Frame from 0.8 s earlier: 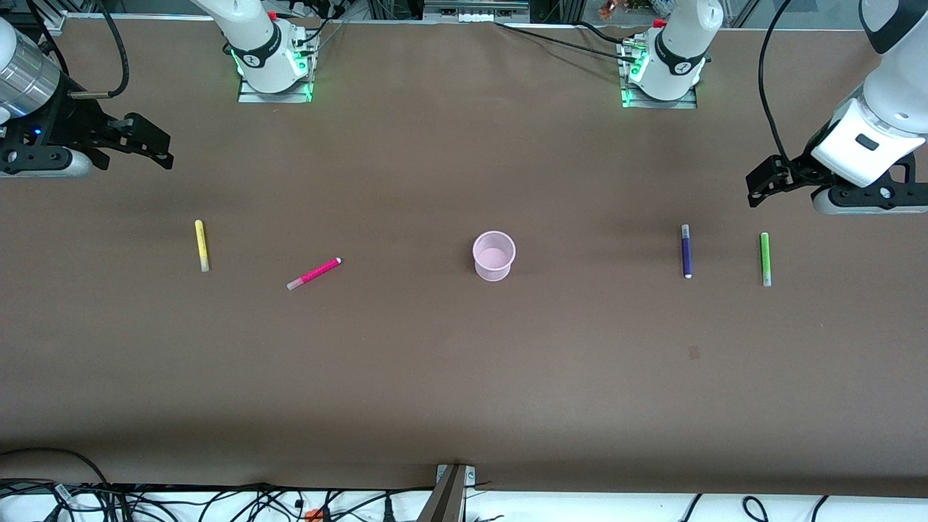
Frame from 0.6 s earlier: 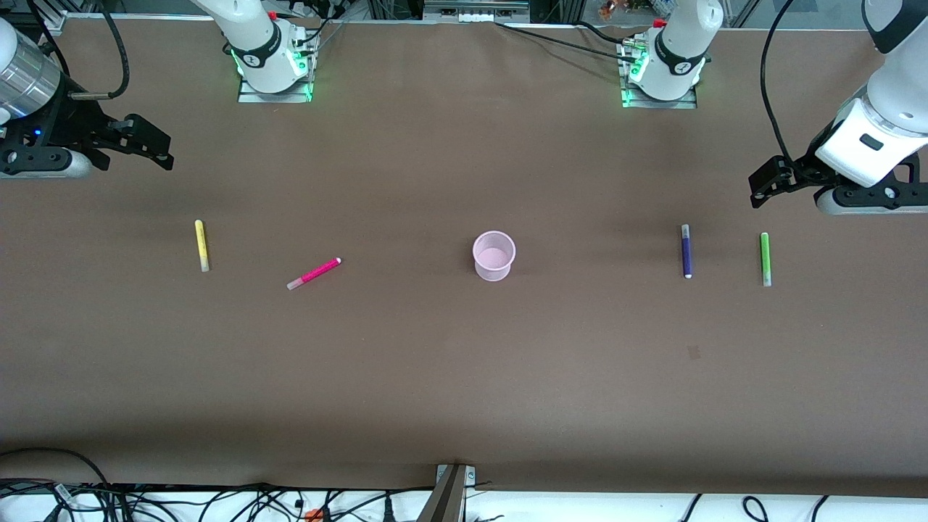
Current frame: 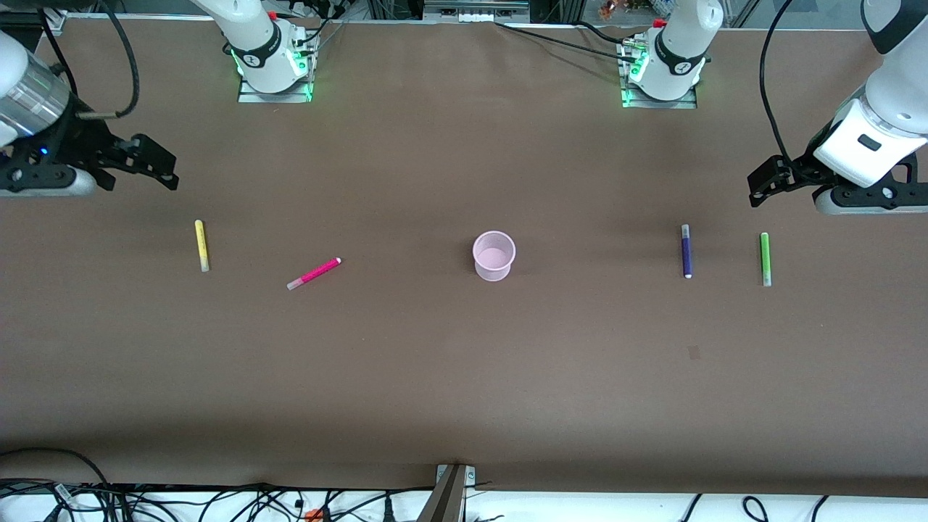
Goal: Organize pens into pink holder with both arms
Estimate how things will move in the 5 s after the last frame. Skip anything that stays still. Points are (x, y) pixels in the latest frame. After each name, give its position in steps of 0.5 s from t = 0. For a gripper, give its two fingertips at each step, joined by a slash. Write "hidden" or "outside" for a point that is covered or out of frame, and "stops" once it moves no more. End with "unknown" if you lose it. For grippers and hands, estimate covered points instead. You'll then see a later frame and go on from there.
pink pen: (315, 273) (315, 273) (315, 273) (315, 273) (318, 272) (324, 271) (370, 242) (454, 219) (506, 215) (516, 230) (509, 243)
purple pen: (686, 251) (686, 251) (686, 251) (686, 251) (686, 251) (686, 251) (686, 251) (694, 248) (711, 240) (711, 238) (661, 239)
robot's left gripper: (753, 201)/(811, 200) (740, 193)/(796, 192) (697, 236)/(743, 237) (672, 257)/(712, 265) (664, 258)/(702, 266) (674, 262)/(701, 267) (679, 265)/(686, 266) (684, 268)/(691, 269) (709, 254)/(717, 256) (697, 251)/(704, 254) (650, 249)/(655, 254)
robot's right gripper: (115, 184)/(172, 184) (170, 205)/(223, 200) (258, 230)/(299, 243) (299, 244)/(328, 266) (309, 257)/(331, 277) (328, 262)/(334, 268) (377, 235)/(381, 241) (463, 210)/(466, 218) (526, 205)/(527, 213) (530, 225)/(532, 233) (526, 226)/(530, 244)

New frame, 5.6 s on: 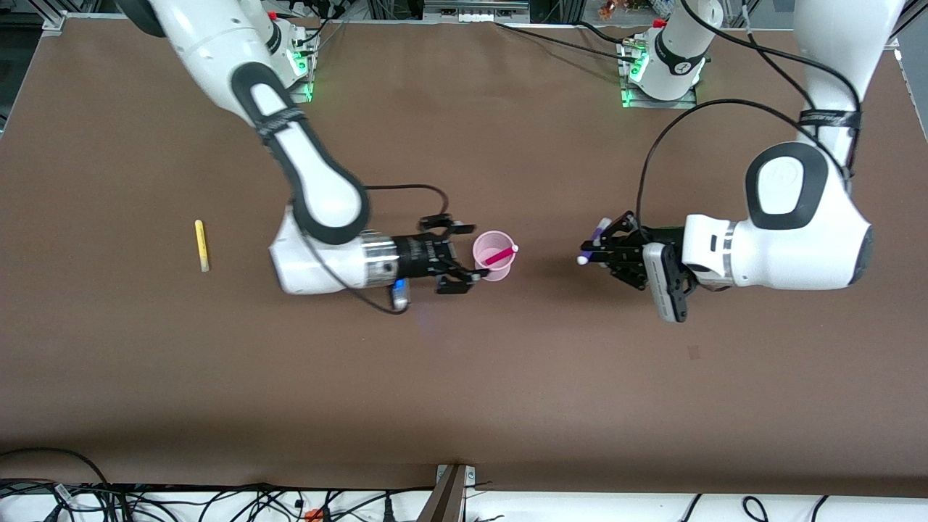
purple pen: (594, 241) (503, 249) (474, 240) (478, 244) (484, 249) (490, 255) stops
robot's left gripper: (582, 247)/(585, 255) (495, 250)/(496, 260) (461, 237)/(461, 245) (464, 234)/(465, 248) (480, 218)/(485, 262) (541, 216)/(551, 262) (624, 184)/(647, 229) (688, 185)/(738, 212) (769, 206)/(832, 212) (769, 191)/(829, 188) unknown
robot's right gripper: (473, 230)/(487, 270) (345, 247)/(372, 274) (215, 243)/(260, 250) (138, 207)/(192, 203) (107, 207)/(164, 203) (103, 208)/(161, 204) (113, 208)/(171, 203) stops

